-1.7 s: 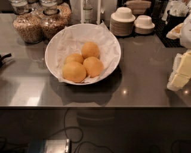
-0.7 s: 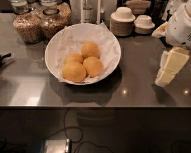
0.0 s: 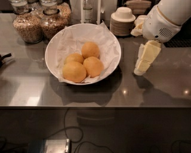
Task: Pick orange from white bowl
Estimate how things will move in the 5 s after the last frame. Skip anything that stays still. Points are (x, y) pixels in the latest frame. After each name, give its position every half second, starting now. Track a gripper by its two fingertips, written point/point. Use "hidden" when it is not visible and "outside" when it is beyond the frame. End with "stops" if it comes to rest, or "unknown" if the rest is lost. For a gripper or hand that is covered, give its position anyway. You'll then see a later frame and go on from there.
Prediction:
robot gripper: (132, 33)/(138, 74) (119, 25)/(123, 63) (109, 21)/(113, 57) (102, 19)/(105, 54) (95, 18)/(97, 51) (83, 21)/(86, 54) (71, 23)/(76, 58) (64, 25)/(69, 61) (67, 25)/(68, 63) (73, 31)/(71, 69) (76, 41)/(75, 77)

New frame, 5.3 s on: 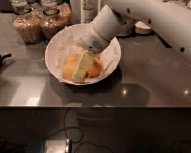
robot gripper: (76, 45)/(76, 81) (72, 50)/(73, 75) (69, 59)/(71, 68) (70, 60)/(71, 73) (69, 60)/(71, 74) (69, 60)/(71, 74) (69, 60)/(71, 74) (70, 60)/(73, 78) (71, 60)/(74, 80) (73, 60)/(75, 81) (73, 60)/(74, 78)

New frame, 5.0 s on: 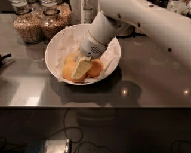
robot gripper: (73, 60)/(74, 78) (74, 60)/(75, 79) (74, 60)/(75, 79) (74, 60)/(75, 79) (75, 60)/(76, 82) (75, 60)/(77, 82) (76, 61)/(76, 82) (76, 61)/(75, 81) (76, 61)/(75, 81) (77, 61)/(76, 81) (77, 61)/(77, 81)

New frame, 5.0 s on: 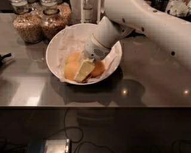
large orange: (76, 71) (80, 69) (88, 64) (77, 72) stops
robot gripper: (77, 61)/(77, 81) (80, 57)/(80, 73) (85, 46)/(87, 52) (88, 34)/(90, 38) (84, 37)/(86, 41) (78, 45)/(80, 49) (72, 53)/(74, 56) (71, 53)/(74, 57) (73, 49)/(76, 65) (76, 44)/(82, 71) (76, 46)/(82, 71)

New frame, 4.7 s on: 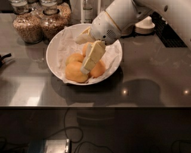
robot gripper: (76, 42)/(84, 73) (76, 48)/(82, 70) (77, 49)/(83, 72) (78, 51)/(84, 75) (78, 56)/(83, 76) (78, 59)/(82, 77) (77, 60)/(81, 79) stops

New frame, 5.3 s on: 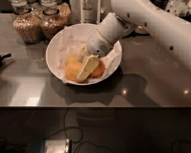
robot gripper: (76, 61)/(79, 79) (77, 61)/(80, 80) (76, 59)/(79, 78) (78, 51)/(81, 59) (78, 42)/(81, 47) (76, 48)/(79, 52) (75, 55)/(78, 58) (76, 47)/(85, 73) (77, 44)/(87, 76) (77, 46)/(86, 76) (78, 46)/(87, 77)

